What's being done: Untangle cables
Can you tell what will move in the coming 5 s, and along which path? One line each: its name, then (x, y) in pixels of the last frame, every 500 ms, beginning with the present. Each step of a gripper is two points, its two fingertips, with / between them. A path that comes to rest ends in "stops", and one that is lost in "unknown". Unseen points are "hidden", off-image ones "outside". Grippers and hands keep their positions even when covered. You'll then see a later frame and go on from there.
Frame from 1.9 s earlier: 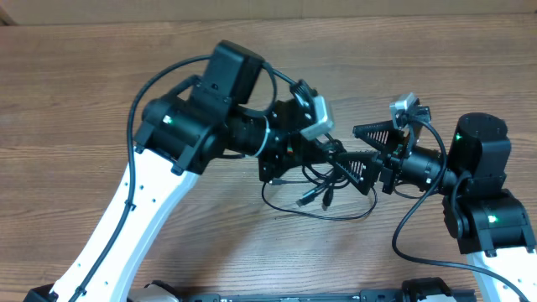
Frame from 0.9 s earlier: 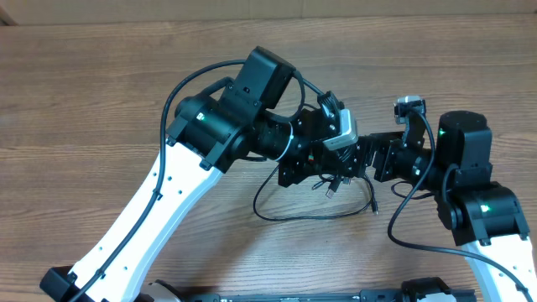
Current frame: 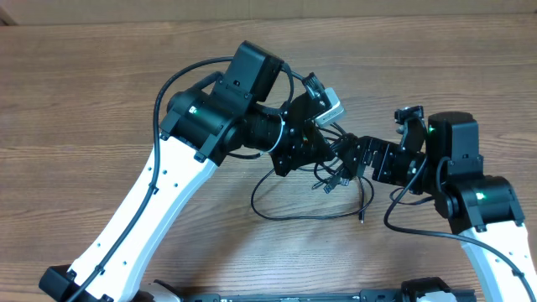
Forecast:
black cable with silver tip: (310, 190) (304, 186) (295, 182) (302, 180) (302, 180) (303, 178) (304, 176) (310, 186) (321, 185) stops
black USB cable: (336, 156) (317, 148) (306, 135) (327, 138) (327, 137) (332, 133) (333, 131) (349, 151) (369, 151) (362, 150) (354, 149)
thin black cable: (337, 169) (327, 164) (319, 158) (326, 159) (326, 159) (328, 158) (329, 157) (336, 166) (342, 161) (339, 164) (336, 167)
robot's left gripper: (332, 155)/(332, 155) (297, 143)/(298, 143) (299, 126)/(300, 126) (319, 131)/(320, 132) (318, 133)/(318, 133) (324, 126)/(325, 126) (326, 125)/(326, 125) (358, 152)/(358, 152) (381, 155)/(381, 156) (355, 140)/(355, 140) (336, 141)/(336, 141)
robot's right gripper: (341, 150)/(373, 158) (335, 143)/(363, 146) (332, 159)/(360, 155) (330, 157)/(356, 151) (332, 156)/(358, 152) (347, 154)/(381, 157) (341, 156)/(371, 158) (340, 153)/(371, 154) (349, 155)/(383, 159) (361, 161)/(399, 170) (364, 159)/(402, 172)

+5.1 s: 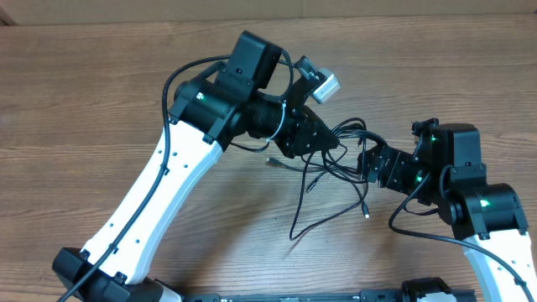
black cable with silver tip: (324, 186) (319, 185) (314, 183) (309, 181) (327, 182) (330, 173) (321, 169) (310, 174) (305, 187) (303, 206) (304, 210)
black USB cable: (352, 149) (343, 145) (334, 141) (326, 138) (363, 156) (384, 169) (384, 167) (378, 158) (382, 164) (395, 176) (401, 186)
thin black cable: (336, 168) (332, 167) (328, 166) (324, 164) (332, 174) (339, 174) (337, 170) (331, 166) (337, 173) (351, 176) (356, 180)
robot's left gripper: (337, 143)/(337, 143) (314, 151)/(314, 151) (319, 142)/(319, 142) (300, 128)/(300, 128) (356, 153)/(356, 154) (349, 143)/(349, 143) (313, 119)/(313, 119) (270, 134)/(270, 134) (262, 133)/(273, 137) (263, 131)/(297, 142) (308, 135)/(339, 158)
robot's right gripper: (363, 159)/(400, 172) (371, 158)/(407, 178) (385, 169)/(425, 191) (354, 169)/(391, 176) (339, 159)/(371, 154) (366, 177)/(407, 186) (365, 179)/(405, 188) (353, 149)/(390, 151) (350, 154)/(386, 158) (385, 160)/(426, 178) (396, 175)/(434, 203)

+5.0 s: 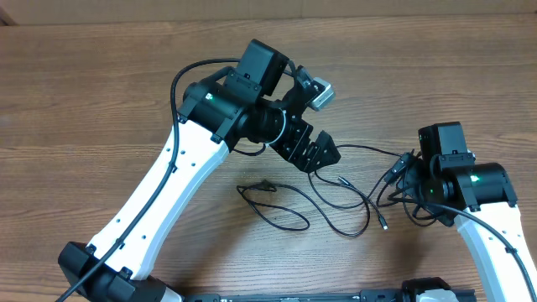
black USB cable: (401, 186) (388, 161) (391, 164) (394, 168) (394, 168) (391, 163) (393, 164) (390, 164) (389, 170) (387, 179) (379, 180)
thin black cable: (356, 180) (354, 176) (354, 176) (347, 181) (347, 181) (346, 181) (346, 181) (345, 183) (343, 186) (341, 186) (342, 182)
robot's left gripper: (308, 135)/(339, 158) (318, 140)/(349, 168) (335, 150)/(361, 183) (357, 157)/(384, 188) (361, 156)/(385, 180) (374, 164)/(375, 165) (369, 160)/(378, 167) (368, 159)/(383, 172) (370, 162)/(379, 170) (354, 163)/(359, 167) (307, 145)/(324, 153)
robot's right gripper: (396, 175)/(434, 203) (350, 141)/(376, 167) (368, 139)/(390, 173) (378, 142)/(399, 179) (376, 142)/(396, 179) (375, 145)/(391, 177) (375, 150)/(389, 180) (365, 143)/(378, 172) (365, 146)/(372, 163) (369, 158)/(369, 158) (364, 144)/(391, 173)

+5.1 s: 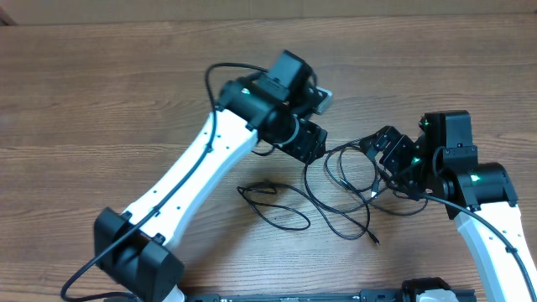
black USB cable: (378, 180) (377, 181) (373, 182) (369, 182) (367, 182) (365, 182) (365, 182) (367, 150) (370, 106) (373, 62) hidden
robot's left gripper: (296, 141)/(323, 153) (235, 128)/(279, 149) (190, 129)/(241, 145) stops
robot's right gripper: (363, 146)/(393, 172) (347, 161)/(381, 179) (310, 190)/(345, 198) (314, 168)/(349, 174) (330, 162)/(350, 167) (341, 162)/(351, 165) (338, 160)/(355, 165) (338, 168)/(354, 173) (346, 172)/(346, 172) (363, 64)/(363, 64) outside

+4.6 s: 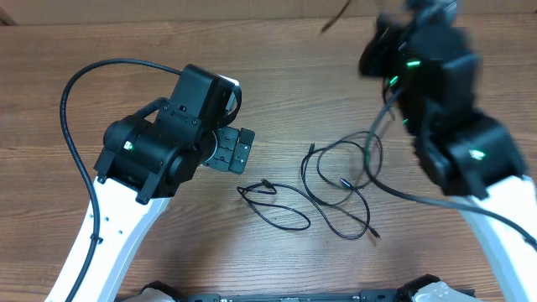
black USB cable: (373, 50) hidden hidden hidden (526, 194) (510, 174) (502, 165) stops
robot's right gripper: (393, 10)/(393, 10) outside outside outside outside outside outside (478, 107)/(497, 139) (364, 121)/(393, 136) (309, 147)/(340, 153) (300, 161)/(329, 166)

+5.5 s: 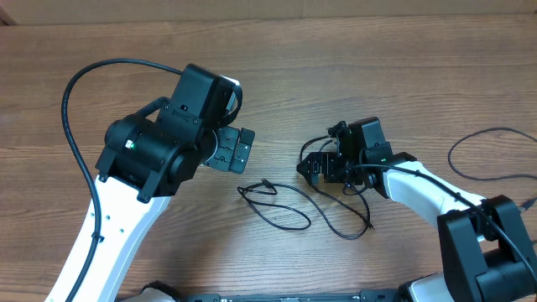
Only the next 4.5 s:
thin black cable: (342, 166) (342, 166) (342, 166) (373, 130) (403, 95) (433, 59) (480, 86) (510, 112) (513, 131) (514, 136)
robot's right gripper: (300, 169)/(330, 169) (300, 161)/(329, 156) (294, 166)/(322, 159) (291, 179)/(293, 178) (307, 150)/(307, 150) (425, 7)/(426, 7) outside (521, 82)/outside (491, 76)/(513, 105) (389, 101)/(409, 125)

